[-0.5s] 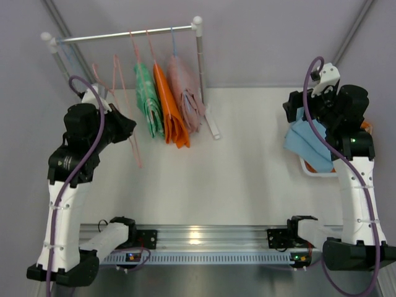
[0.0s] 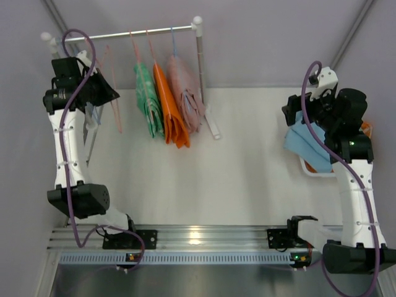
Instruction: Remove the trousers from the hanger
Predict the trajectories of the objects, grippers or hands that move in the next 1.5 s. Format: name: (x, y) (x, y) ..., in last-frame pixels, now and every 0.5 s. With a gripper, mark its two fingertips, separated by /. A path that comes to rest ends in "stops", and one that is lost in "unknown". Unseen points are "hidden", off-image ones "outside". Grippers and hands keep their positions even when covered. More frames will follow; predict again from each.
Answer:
pink wire hanger: (110, 85) (111, 75) (113, 82) (120, 84)
robot's left gripper: (119, 96)/(119, 96) (118, 84)/(118, 84) (121, 92)/(121, 91) (108, 102)/(128, 95)
robot's right gripper: (283, 107)/(309, 98) (281, 118)/(306, 108) stops

